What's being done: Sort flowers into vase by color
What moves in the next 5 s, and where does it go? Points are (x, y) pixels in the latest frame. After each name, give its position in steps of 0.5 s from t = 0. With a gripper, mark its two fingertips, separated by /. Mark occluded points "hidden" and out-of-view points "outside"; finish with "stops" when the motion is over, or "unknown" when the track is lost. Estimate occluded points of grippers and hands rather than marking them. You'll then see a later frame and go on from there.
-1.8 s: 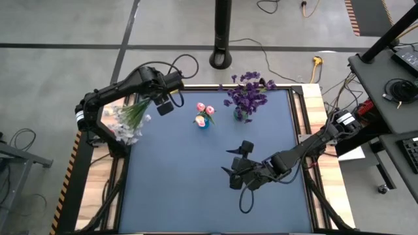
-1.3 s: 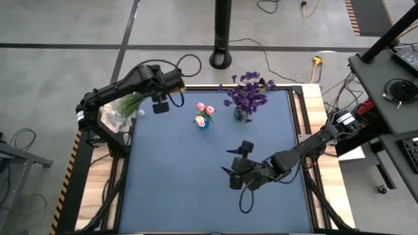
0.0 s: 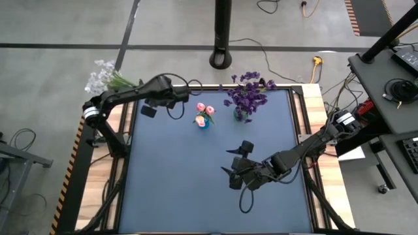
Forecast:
white flower bouquet: (111, 80) (109, 81) (106, 82) (116, 85) (128, 89) (135, 93) (140, 98) stops
yellow glass vase: hidden hidden hidden (150, 116) (155, 120) (159, 123) stops
robot's left gripper: (152, 91)/(150, 95) (142, 97)/(139, 101) (140, 100)/(137, 104) (149, 107)/(146, 111) (155, 115)/(151, 117) (157, 117)/(153, 120) (160, 117)/(153, 121) (163, 116)/(154, 122) (159, 119)/(153, 128) stops

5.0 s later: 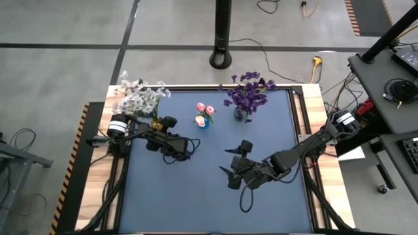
robot's left gripper: (160, 118)/(153, 129) (165, 118)/(159, 129) (169, 133)/(165, 147) (182, 151)/(176, 164) (176, 141)/(182, 158) (168, 179)/(170, 197) (150, 187)/(153, 207) (160, 176)/(164, 191) (176, 208)/(174, 216) (179, 203)/(179, 204) (166, 194)/(166, 194)
robot's right gripper: (220, 166)/(224, 151) (220, 166)/(224, 151) (220, 166)/(224, 152) (220, 166)/(224, 152) (220, 168)/(224, 153) (231, 188)/(230, 173) (237, 191)/(235, 176) (231, 185)/(229, 170) (231, 185)/(229, 170) (234, 186)/(231, 171) (242, 179)/(239, 164)

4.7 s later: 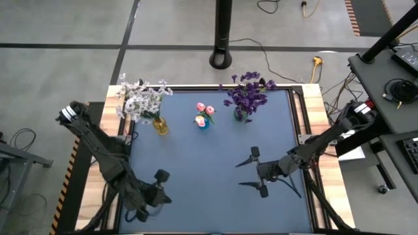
robot's left gripper: (172, 202)/(172, 202) (163, 190)/(163, 190) (159, 184)/(159, 184) (162, 174)/(162, 174) (161, 175)/(161, 175) (161, 176)/(161, 176) (163, 172)/(163, 172) (164, 172)/(164, 172) (165, 170)/(165, 170) (165, 170)/(165, 170) (160, 174)/(160, 174)
robot's right gripper: (238, 183)/(235, 168) (247, 175)/(244, 159) (258, 163)/(255, 148) (260, 156)/(259, 141) (263, 152)/(262, 137) (271, 144)/(271, 131) (267, 143)/(268, 132) stops

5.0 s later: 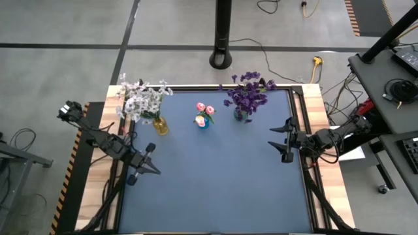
robot's left gripper: (160, 174)/(160, 174) (162, 167)/(162, 167) (163, 166)/(163, 166) (162, 157)/(162, 157) (165, 149)/(165, 149) stops

